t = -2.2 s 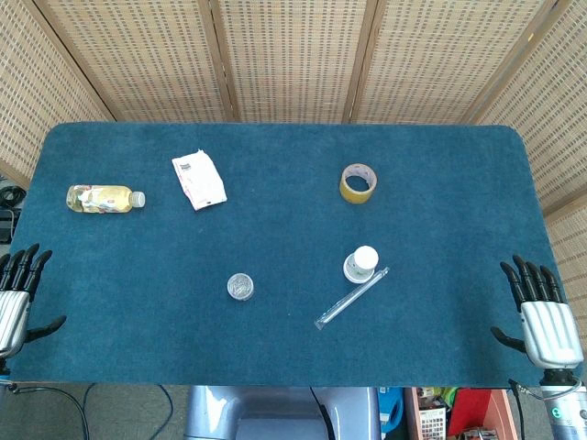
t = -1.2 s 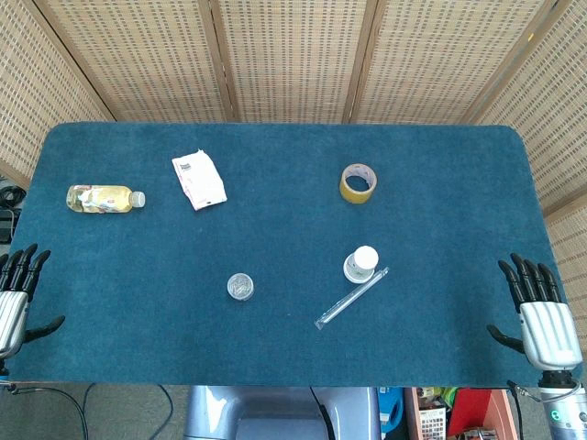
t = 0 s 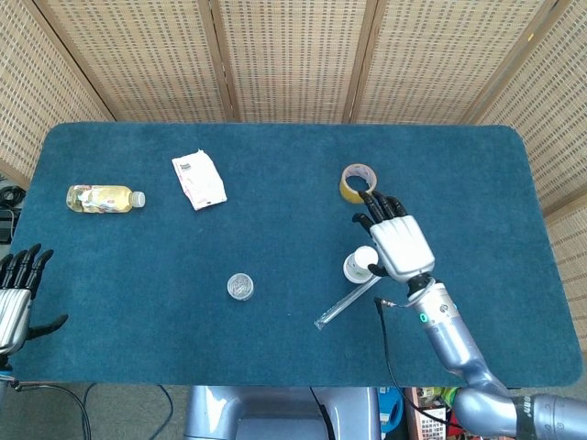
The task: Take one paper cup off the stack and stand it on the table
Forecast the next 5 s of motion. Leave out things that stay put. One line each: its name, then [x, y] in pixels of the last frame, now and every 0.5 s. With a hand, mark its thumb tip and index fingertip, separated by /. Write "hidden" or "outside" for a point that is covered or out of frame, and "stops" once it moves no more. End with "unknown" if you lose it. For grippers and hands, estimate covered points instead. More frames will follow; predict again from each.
stack of white paper cups: [360, 264] [360, 264] [360, 264] [360, 264] [358, 261] [356, 250] [336, 244] [320, 238] [309, 233] [305, 230] [307, 228]
single white paper cup: [360, 267] [360, 267] [360, 267] [359, 267] [356, 263] [350, 251] [327, 244] [309, 239] [298, 234] [295, 231] [297, 228]
left robot hand: [67, 315]/[53, 250] [71, 316]/[58, 251] [75, 317]/[64, 252] [76, 317]/[65, 252] [76, 317]/[66, 252] [79, 315]/[68, 251] [82, 315]/[72, 251] [89, 311]/[75, 247] [116, 296]/[97, 235] [176, 272]/[159, 221] [226, 260]/[220, 222]
right robot hand: [369, 267]/[353, 219] [368, 273]/[355, 230] [370, 276]/[358, 236] [369, 279]/[357, 241] [364, 277]/[356, 245] [360, 266]/[359, 233] [341, 261]/[344, 225] [325, 255]/[329, 218] [315, 250]/[318, 212] [310, 246]/[313, 210] [312, 244]/[316, 208]

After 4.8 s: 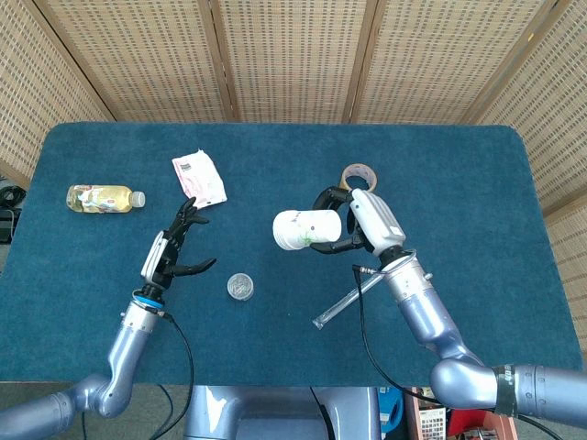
stack of white paper cups: [306, 228] [309, 226] [308, 231] [310, 232] [313, 235] [316, 237] [317, 238] [319, 238] [322, 238] [326, 238] [330, 237]
single white paper cup: [296, 229] [299, 227] [298, 232] [300, 233] [303, 236] [306, 238] [307, 239] [309, 240] [311, 239] [313, 240] [307, 239]
left robot hand: [216, 259]/[209, 221] [241, 260]/[237, 224] [266, 262]/[262, 233] [274, 262]/[271, 234] [284, 267]/[281, 239] [291, 269]/[285, 238] [295, 265]/[287, 238] [295, 257]/[289, 239] [298, 254]/[291, 239] [299, 254]/[292, 239] [293, 255]/[286, 239]
right robot hand: [311, 245]/[315, 209] [313, 243]/[317, 207] [312, 247]/[316, 212] [314, 247]/[319, 213] [317, 251]/[320, 216] [319, 252]/[322, 217] [321, 253]/[323, 218] [323, 255]/[325, 220] [326, 255]/[328, 220] [329, 255]/[332, 220] [334, 255]/[337, 219]

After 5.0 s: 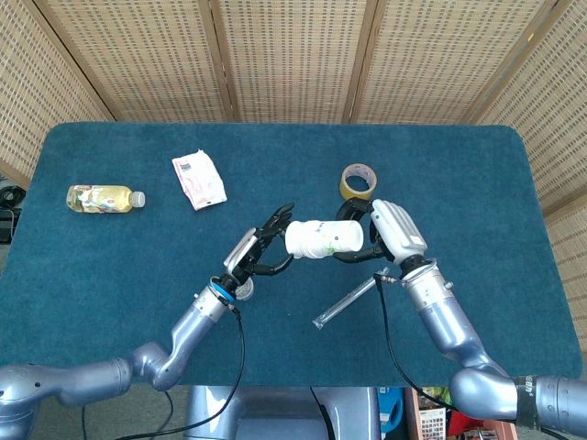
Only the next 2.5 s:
stack of white paper cups: [330, 237] [341, 235] [368, 231] [406, 245] [419, 264] [418, 266]
single white paper cup: [307, 239] [291, 243] [260, 239] [206, 252] [173, 290] [176, 298]
left robot hand: [293, 255]/[286, 239] [273, 258]/[270, 247] [241, 256]/[238, 246] [191, 266]/[189, 257] [151, 292]/[155, 267] [140, 291]/[139, 239]
right robot hand: [334, 255]/[337, 219] [344, 251]/[349, 216] [369, 247]/[376, 214] [406, 262]/[414, 229] [420, 281]/[426, 245] [426, 287]/[428, 234]

